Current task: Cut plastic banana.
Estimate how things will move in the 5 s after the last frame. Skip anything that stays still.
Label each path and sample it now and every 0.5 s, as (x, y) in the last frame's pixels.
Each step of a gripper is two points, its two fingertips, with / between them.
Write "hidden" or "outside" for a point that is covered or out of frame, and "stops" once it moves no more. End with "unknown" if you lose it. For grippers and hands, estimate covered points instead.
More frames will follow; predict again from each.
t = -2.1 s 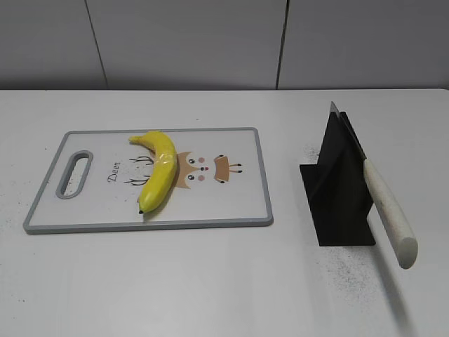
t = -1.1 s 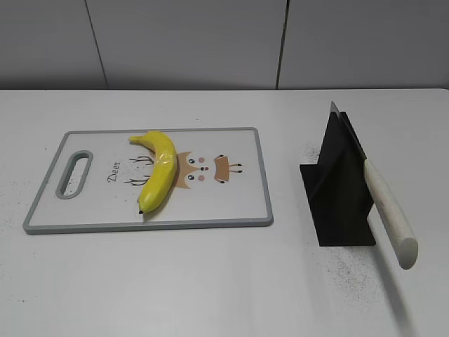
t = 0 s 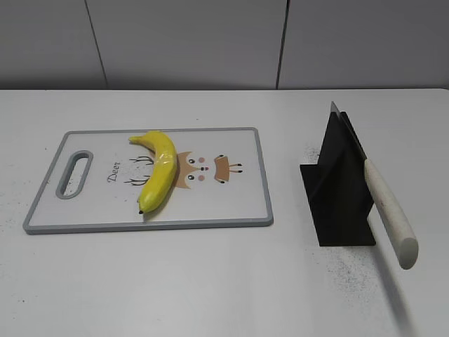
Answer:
white-handled kitchen knife: (368, 178) (368, 178) (368, 179) (369, 180) (376, 172) (390, 140) (383, 64) (317, 42) (227, 64) (186, 83) (177, 90)
robot's left gripper: outside outside outside outside outside outside outside outside outside (88, 34)/(90, 69) (122, 76)/(123, 97)
robot's right gripper: outside (401, 195)/(447, 188) (359, 219)/(402, 216) (375, 228)/(389, 228) (382, 213)/(396, 213) (399, 186)/(414, 186) (409, 90)/(423, 88) (359, 70)/(367, 63) (284, 86)/(286, 78) (249, 96)/(248, 88) (243, 100)/(240, 92)

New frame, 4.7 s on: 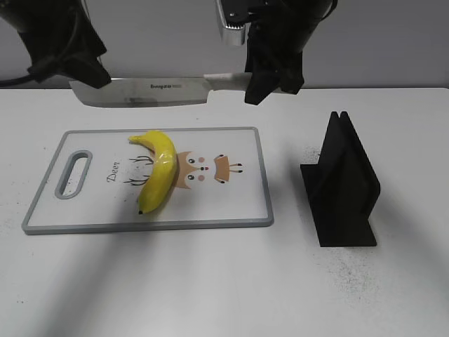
white-handled kitchen knife: (177, 90) (177, 90) (182, 108) (183, 100) (183, 92) (184, 84) (178, 77) (197, 64) (238, 46) (280, 28) (348, 90)
robot's left gripper: (111, 53)/(111, 86) (127, 82)/(128, 92) (137, 114)/(137, 114) (151, 155)/(151, 156) (145, 128)/(145, 128) (133, 87)/(133, 87) (136, 59)/(142, 91) outside/(102, 20) outside outside outside
robot's right gripper: (244, 99)/(242, 91) (238, 101)/(236, 93) (234, 119)/(233, 112) (235, 149)/(235, 142) (236, 125)/(235, 118) (236, 90)/(236, 82) (232, 90)/(233, 82) (242, 75)/(244, 68) (268, 48)/(276, 43) (288, 38)/(300, 38) (353, 115)/(367, 115)

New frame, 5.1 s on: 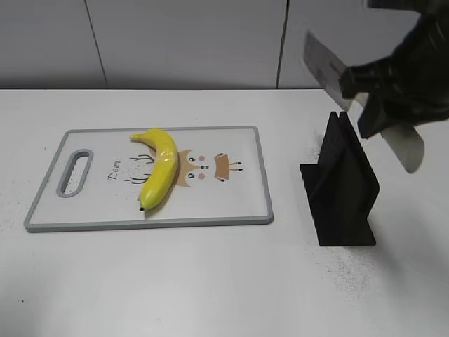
white-handled kitchen knife: (362, 100) (375, 119) (380, 128) (377, 162) (373, 169) (366, 171) stops
robot's right gripper: (367, 129)/(381, 129) (376, 148)/(390, 148) (379, 153)/(394, 154) (379, 186)/(393, 186) (371, 197)/(384, 198) (345, 190)/(399, 193) (412, 175)/outside outside outside stops

